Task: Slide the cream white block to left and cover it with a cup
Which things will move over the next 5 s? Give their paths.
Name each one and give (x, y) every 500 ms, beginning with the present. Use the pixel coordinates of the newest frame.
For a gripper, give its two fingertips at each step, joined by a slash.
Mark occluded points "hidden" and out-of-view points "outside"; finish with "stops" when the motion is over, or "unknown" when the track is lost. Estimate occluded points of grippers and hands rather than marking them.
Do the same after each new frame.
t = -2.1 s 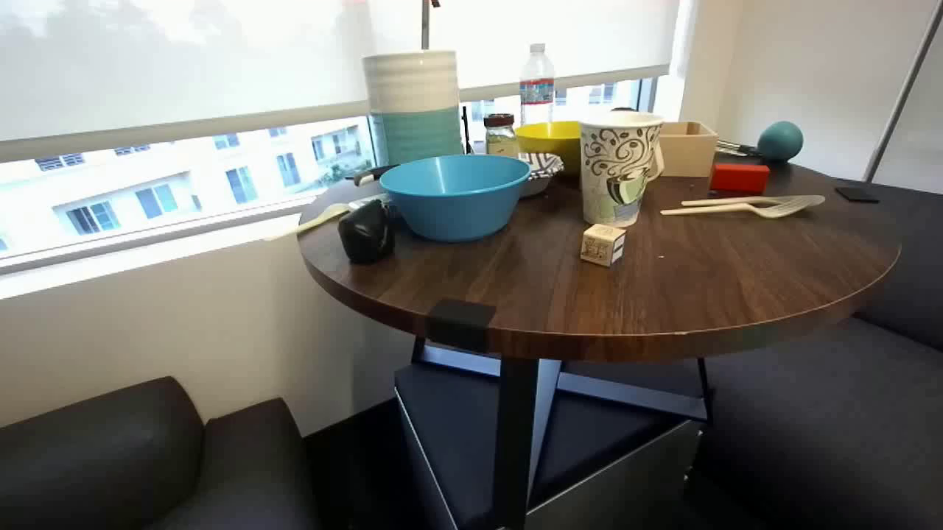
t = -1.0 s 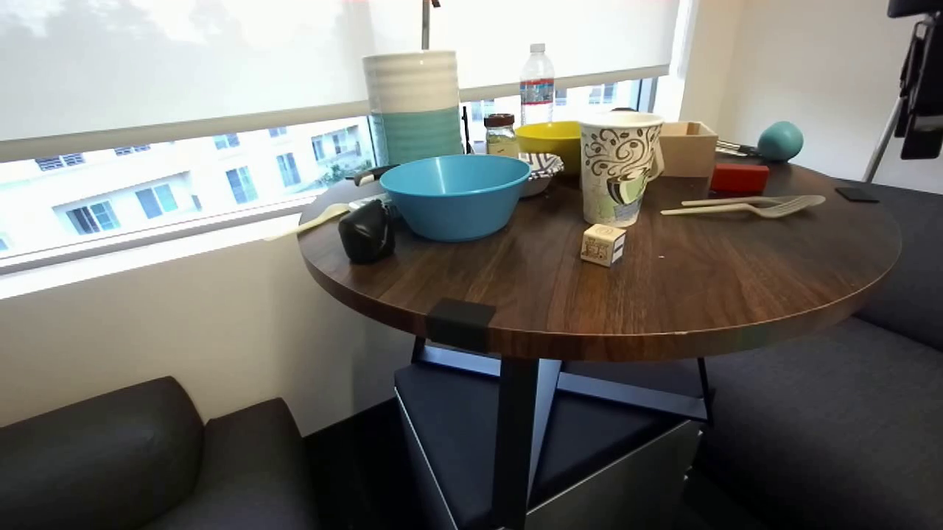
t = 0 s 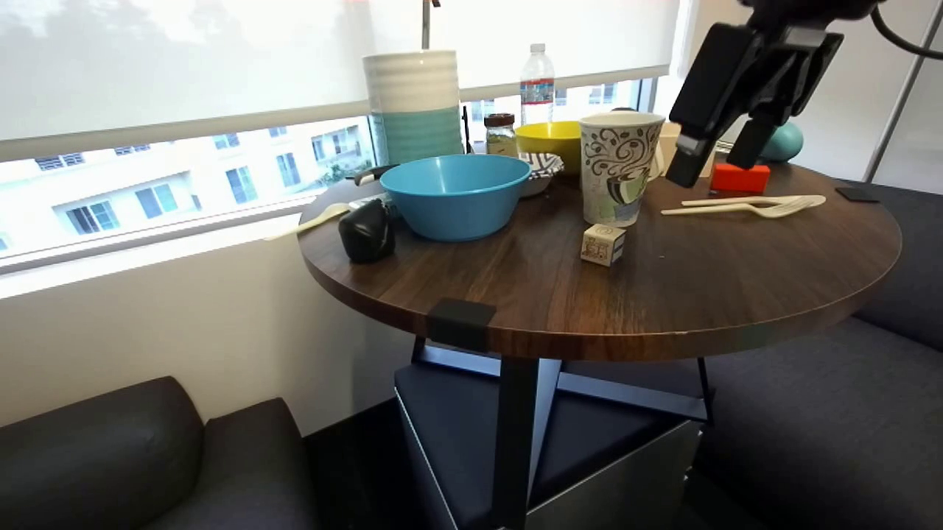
cream white wooden block: (603, 244) (603, 244) (603, 244) (603, 244) (605, 244) (621, 241) (649, 236) (700, 229) (735, 233) (744, 234) (744, 234)
gripper: (735, 166)/(680, 182) (721, 189)/(654, 211) (681, 203)/(614, 223) (654, 215)/(589, 232) (646, 232)/(590, 249) (628, 247)/(607, 255) (647, 241)/(628, 250) (714, 236)/(699, 246) (742, 238)/(728, 248) (762, 219)/(733, 239) (771, 144)/(725, 162)

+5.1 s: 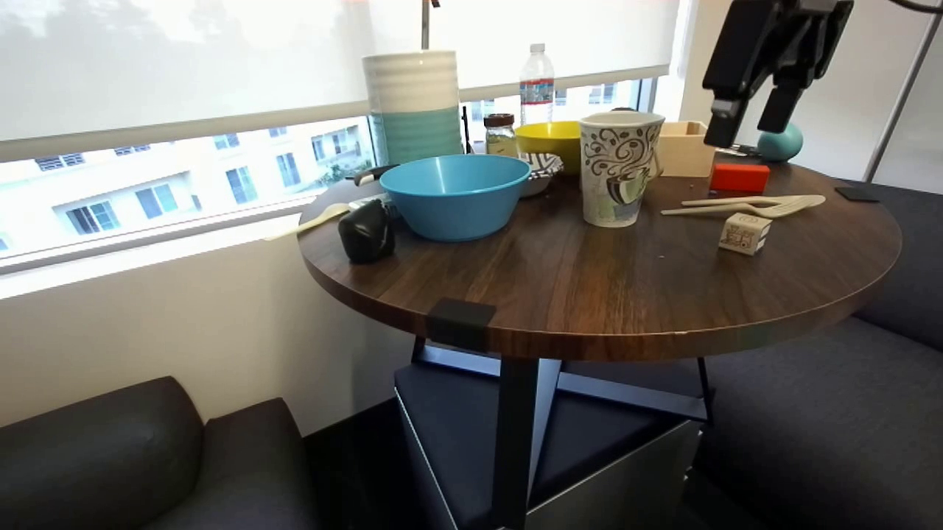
patterned paper cup: (617, 168) (617, 168) (619, 168) (620, 166) (629, 177) (641, 196) (662, 205) (676, 205) (661, 206) stops
gripper: (768, 132)/(719, 147) (712, 78)/(653, 83) (692, 110)/(634, 124) (686, 118)/(629, 133) (703, 134)/(646, 155) (714, 143)/(659, 167) (759, 147)/(703, 175) (738, 140)/(678, 148) (711, 130)/(640, 124) (692, 177)/(617, 171) (671, 189)/(598, 182)

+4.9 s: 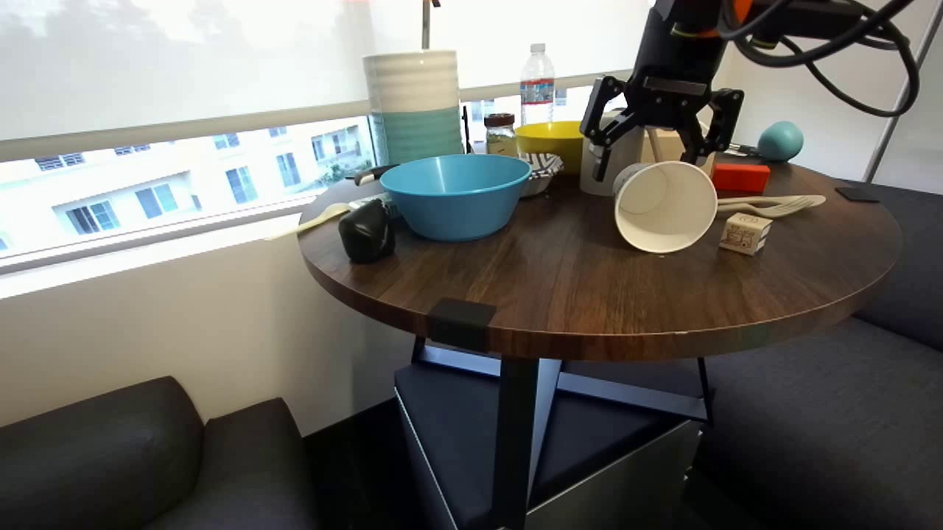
patterned paper cup: (665, 206) (658, 206) (661, 200) (682, 181) (716, 155) (695, 106) (683, 94) (694, 108) (729, 122) (779, 133) (784, 145)
gripper: (675, 187)/(601, 180) (668, 194)/(596, 187) (652, 194)/(605, 191) (648, 166)/(611, 167) (670, 141)/(649, 144) (644, 75)/(635, 73) (631, 66)/(625, 61) (628, 73)/(631, 71) (665, 100)/(689, 97) (707, 122)/(743, 121) (704, 133)/(737, 133)

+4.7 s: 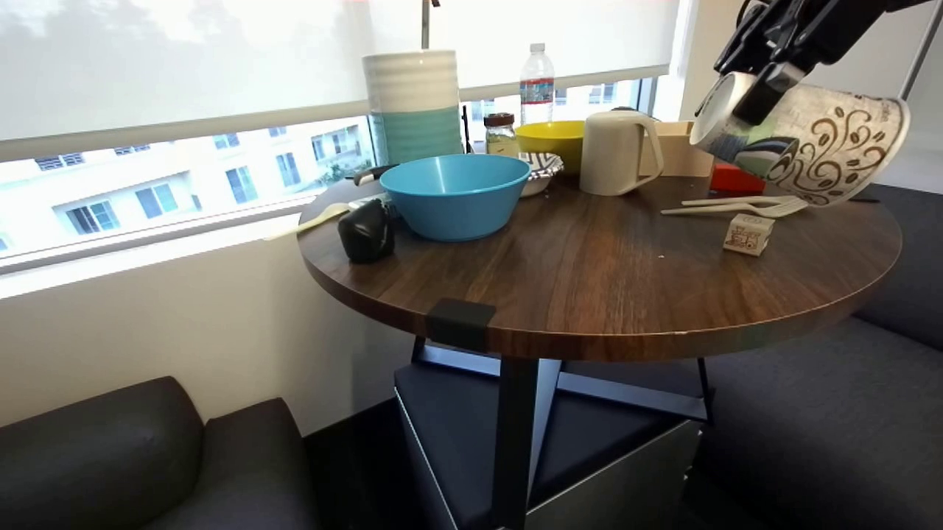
cream white wooden block: (748, 234) (726, 231) (703, 229) (679, 226) (652, 224) (625, 222) stops
patterned paper cup: (803, 138) (767, 151) (731, 164) (696, 168) (662, 154) (629, 141) (608, 133) (585, 144) (575, 158) (584, 167) (591, 172)
gripper: (707, 122)/(742, 123) (695, 147)/(725, 149) (663, 156)/(682, 162) (620, 150)/(632, 160) (584, 146)/(591, 159) (564, 112)/(571, 124) (557, 91)/(557, 98) (539, 105)/(534, 112) (534, 126)/(526, 135) stops

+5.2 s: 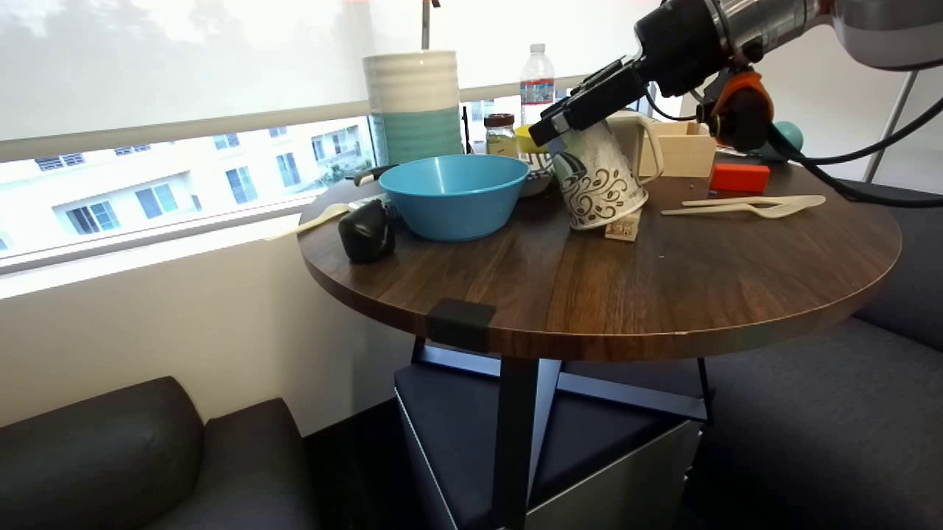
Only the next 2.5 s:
patterned paper cup: (592, 172) (613, 163) (617, 170) (630, 186) stops
gripper: (541, 121)/(532, 136) (550, 115)/(544, 131) (558, 125)/(559, 144) (567, 108)/(573, 130) (600, 98)/(597, 118) (633, 31)/(633, 33)

